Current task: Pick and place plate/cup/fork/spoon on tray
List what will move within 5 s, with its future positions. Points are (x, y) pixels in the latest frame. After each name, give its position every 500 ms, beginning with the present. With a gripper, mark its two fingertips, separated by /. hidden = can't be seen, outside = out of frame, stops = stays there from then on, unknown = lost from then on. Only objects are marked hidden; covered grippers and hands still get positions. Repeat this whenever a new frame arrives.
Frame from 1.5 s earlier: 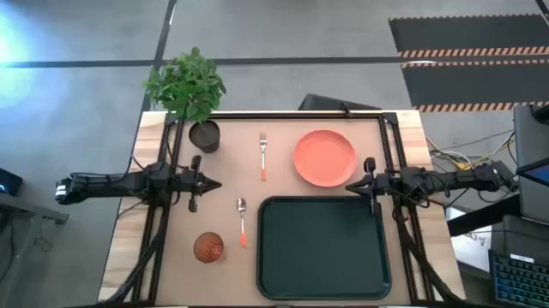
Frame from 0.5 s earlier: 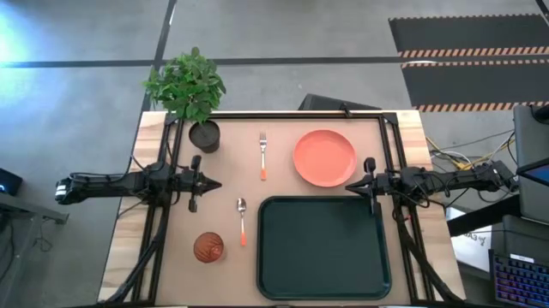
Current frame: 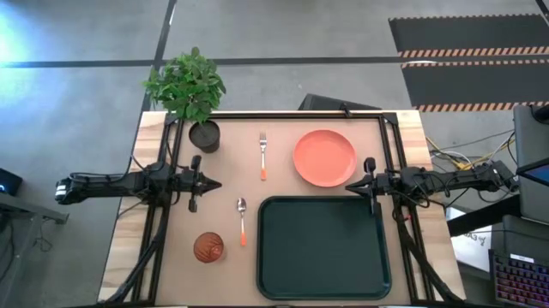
robot's left gripper: (221, 186)/(221, 186) (221, 186)/(221, 186) (221, 186)/(221, 186) (221, 186)/(221, 186) (221, 186)/(221, 186) (221, 185)/(221, 185) (214, 175)/(214, 175) (199, 160)/(198, 161) (201, 146)/(198, 154) (203, 154)/(199, 162) (208, 157)/(203, 165)
robot's right gripper: (344, 189)/(344, 189) (344, 189)/(344, 189) (345, 178)/(345, 177) (352, 160)/(352, 160) (354, 160)/(354, 159) (359, 154)/(359, 154) (352, 154)/(352, 154) (350, 145)/(350, 144) (365, 153)/(372, 147) (350, 157)/(356, 152) (347, 150)/(353, 147)

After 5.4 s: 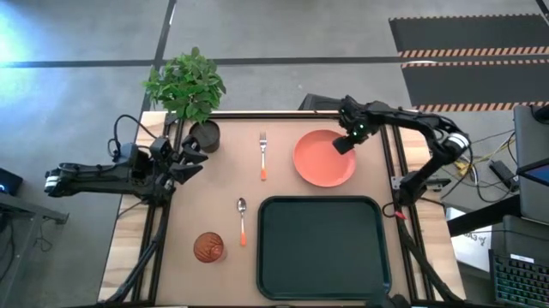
salmon pink plate: (324, 158) (323, 159) (318, 145) (324, 202) (333, 251) (341, 264) (344, 258) stops
robot's left gripper: (211, 158)/(206, 166) (211, 158)/(206, 166) (212, 159)/(207, 167) (215, 161)/(211, 168) (220, 162)/(216, 170) (219, 162)/(216, 170) (220, 163)/(217, 170) (220, 163)/(216, 170) (220, 163)/(216, 171) (223, 173)/(219, 179) (217, 197)/(211, 201)
robot's right gripper: (345, 145)/(350, 141) (343, 149)/(344, 148) (343, 128)/(343, 128) (349, 170)/(349, 170) (357, 242)/(357, 242) (367, 240)/(367, 240) (365, 237)/(366, 236) (365, 235)/(371, 230) (321, 209)/(326, 204) (295, 183)/(298, 177) (299, 185)/(303, 179)

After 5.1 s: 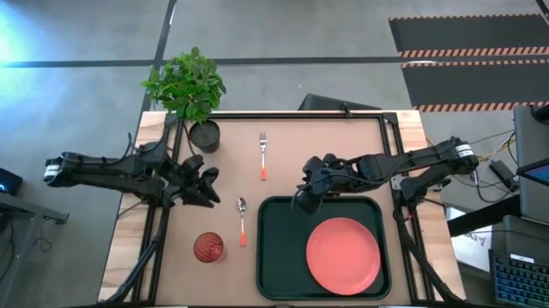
red translucent cup: (209, 247) (209, 247) (209, 247) (209, 246) (209, 244) (208, 242) (234, 228) (259, 213) (277, 211) stops
robot's left gripper: (219, 202)/(213, 206) (214, 215)/(214, 220) (217, 228)/(215, 232) (207, 230)/(206, 236) (213, 229)/(212, 235) (214, 232)/(214, 232) (242, 204)/(242, 204) (266, 198)/(266, 198) (282, 199)/(282, 199) (280, 200)/(280, 200) (287, 196)/(285, 201)
robot's right gripper: (299, 184)/(303, 179) (302, 176)/(305, 170) (327, 160)/(330, 154) (324, 163)/(327, 156) (322, 165)/(325, 159) (322, 166)/(325, 159) (329, 158)/(332, 151) (345, 145)/(348, 138) stops

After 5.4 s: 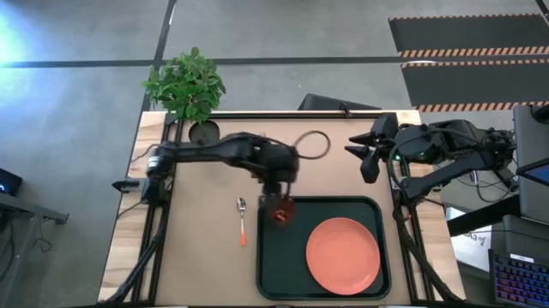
robot's left gripper: (279, 181)/(279, 187) (236, 180)/(239, 184) (250, 215)/(253, 216) (243, 230)/(246, 231) (242, 226)/(246, 227) (230, 217)/(233, 219) (214, 190)/(217, 191) (213, 184)/(217, 185) stops
robot's right gripper: (346, 146)/(349, 140) (348, 144)/(350, 140) (347, 139)/(351, 133) (347, 140)/(351, 133) (355, 144)/(358, 137) (370, 194)/(371, 192) (366, 224)/(366, 224) (363, 229)/(363, 229) (370, 223)/(370, 223) (365, 230)/(365, 230) (352, 232)/(352, 232)

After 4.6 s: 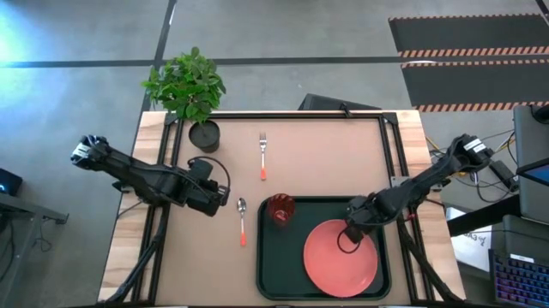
robot's left gripper: (214, 184)/(218, 185) (214, 184)/(217, 185) (214, 184)/(218, 186) (214, 184)/(218, 186) (214, 184)/(218, 186) (214, 184)/(218, 185) (214, 184)/(218, 185) (214, 187)/(218, 189) (231, 220)/(235, 221) (242, 225)/(246, 225) (242, 222)/(245, 222)
robot's right gripper: (361, 230)/(361, 230) (354, 231)/(354, 231) (378, 216)/(378, 216) (378, 215)/(379, 215) (371, 204)/(371, 204) (366, 193)/(366, 193) (348, 185)/(348, 185) (324, 163)/(326, 162) (326, 153)/(329, 149) (332, 155)/(334, 151) (332, 156)/(333, 152)

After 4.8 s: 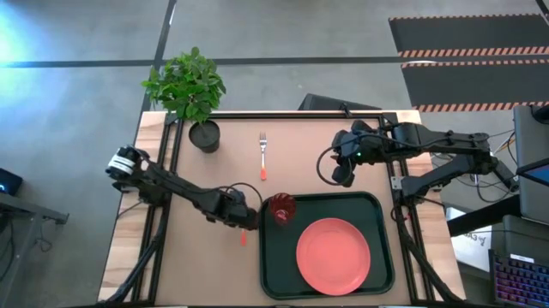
orange-handled spoon: (242, 222) (245, 222) (239, 216) (245, 226) (267, 244) (282, 256) stops
robot's left gripper: (243, 222)/(247, 223) (244, 225)/(245, 225) (239, 215)/(239, 215) (247, 227)/(247, 227) (269, 248)/(269, 248) (283, 259)/(284, 259) (284, 262)/(284, 262) (284, 260)/(284, 260) (288, 241)/(288, 241) (278, 193)/(278, 193) (238, 164)/(238, 164)
robot's right gripper: (332, 156)/(333, 152) (332, 156)/(333, 152) (332, 156)/(334, 152) (332, 155)/(333, 151) (330, 150)/(332, 147) (339, 145)/(340, 142) (350, 140)/(351, 137) (350, 141)/(351, 137) (351, 145)/(352, 141) (332, 171)/(332, 163) (299, 187)/(301, 178)

